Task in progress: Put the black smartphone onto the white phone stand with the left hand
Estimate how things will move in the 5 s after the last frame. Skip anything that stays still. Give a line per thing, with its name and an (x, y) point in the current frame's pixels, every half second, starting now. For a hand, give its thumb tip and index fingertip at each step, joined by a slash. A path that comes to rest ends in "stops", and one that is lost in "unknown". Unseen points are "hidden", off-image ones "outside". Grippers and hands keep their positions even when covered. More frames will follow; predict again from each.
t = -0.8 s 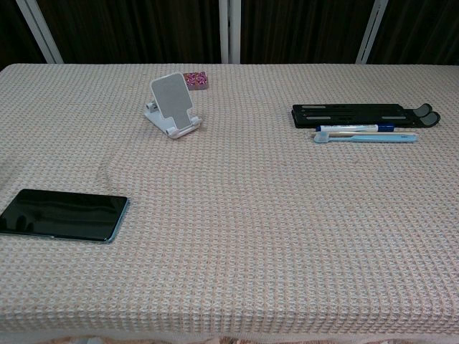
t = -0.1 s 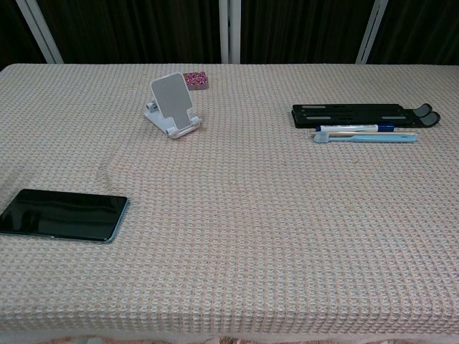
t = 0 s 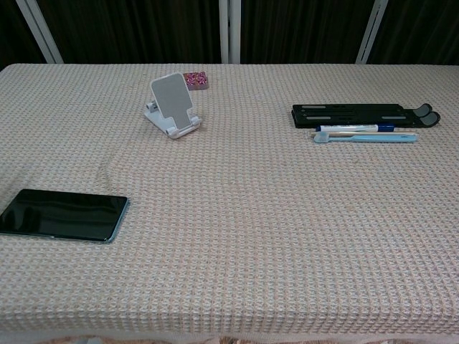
black smartphone: (63, 215) (63, 215) (63, 215) (63, 215) (65, 216) (66, 217) (68, 215) (65, 206) (60, 197) (56, 156) (73, 77)
left robot hand: outside outside (7, 248)/(63, 182) (22, 253)/(75, 192) (32, 250)/(81, 194) (40, 246)/(84, 196) (45, 241)/(87, 194) (45, 232)/(85, 183) (41, 224)/(80, 175) (38, 183)/(76, 135) (52, 100)/(95, 57)

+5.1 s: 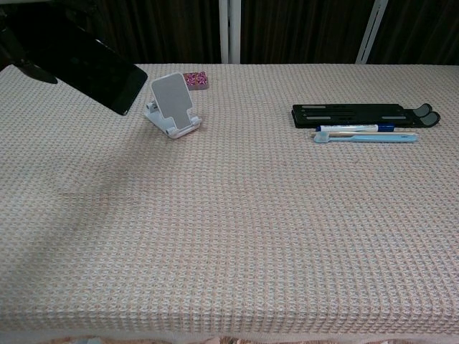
black smartphone: (77, 59) (140, 55) (158, 68) (170, 78) (170, 85) (171, 87) (174, 89) (171, 91) stops
left robot hand: (56, 82)/(100, 39) (111, 62)/(161, 32) (128, 69)/(180, 49) (140, 77)/(191, 64) (142, 84)/(191, 74) (144, 86)/(192, 77) (147, 88)/(194, 79) (144, 89)/(191, 81) (144, 87)/(192, 83) (144, 88)/(203, 80) (134, 84)/(210, 69)

